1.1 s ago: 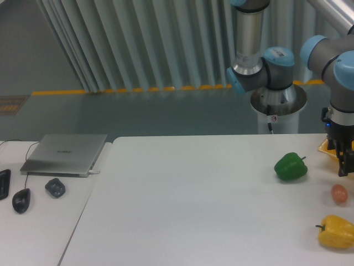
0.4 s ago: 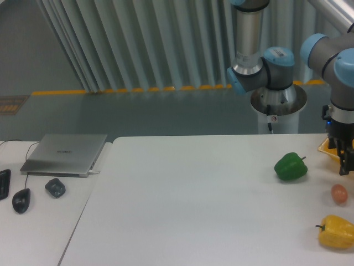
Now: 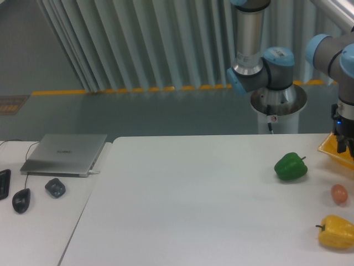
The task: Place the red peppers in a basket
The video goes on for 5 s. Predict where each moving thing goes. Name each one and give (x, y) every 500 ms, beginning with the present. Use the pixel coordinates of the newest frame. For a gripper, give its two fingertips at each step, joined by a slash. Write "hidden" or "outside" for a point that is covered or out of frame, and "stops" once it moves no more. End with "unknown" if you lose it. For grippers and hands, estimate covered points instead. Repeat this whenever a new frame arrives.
gripper: outside/(343, 153) outside/(346, 165) outside outside outside outside outside outside outside outside outside

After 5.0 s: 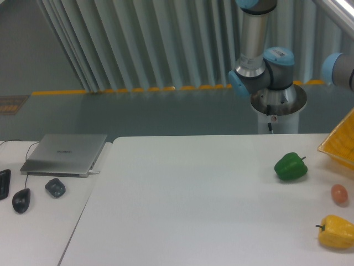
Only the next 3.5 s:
red pepper: hidden hidden hidden hidden hidden (353, 147) (353, 154) (353, 155)

